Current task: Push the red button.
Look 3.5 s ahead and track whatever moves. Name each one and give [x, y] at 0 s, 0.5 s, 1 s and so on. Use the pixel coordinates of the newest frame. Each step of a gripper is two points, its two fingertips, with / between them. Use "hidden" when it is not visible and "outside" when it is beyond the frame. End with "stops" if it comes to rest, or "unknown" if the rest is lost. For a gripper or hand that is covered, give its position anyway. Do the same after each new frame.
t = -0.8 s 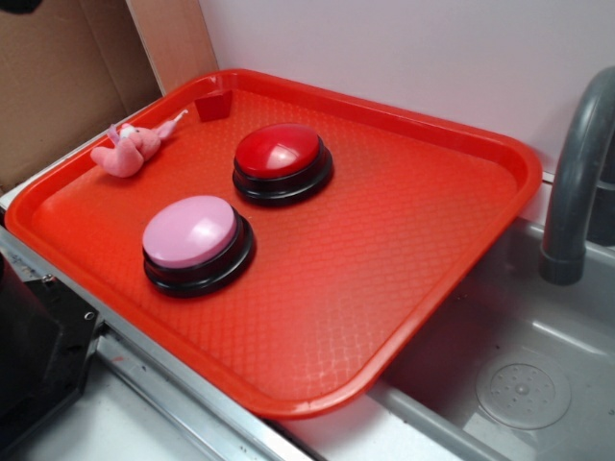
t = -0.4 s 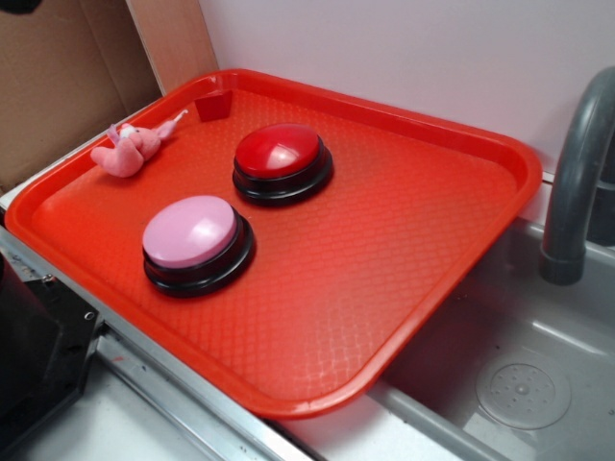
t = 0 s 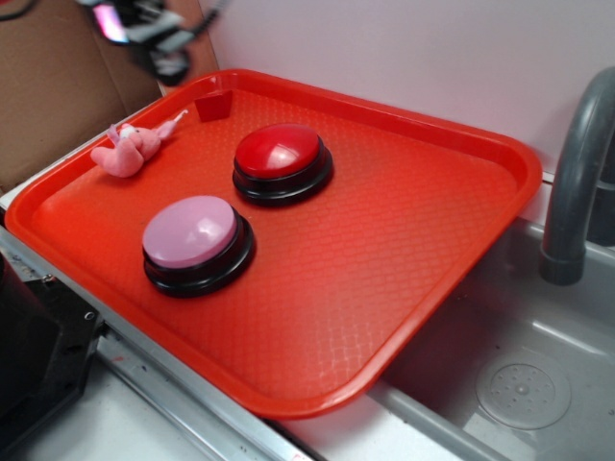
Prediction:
robot's right gripper: [131, 52]/[172, 82] [258, 120]/[302, 150] [267, 129]/[315, 154] [250, 111]/[297, 137] [211, 74]/[256, 97] [191, 63]/[235, 88] [173, 45]/[220, 69] [156, 34]/[208, 53]

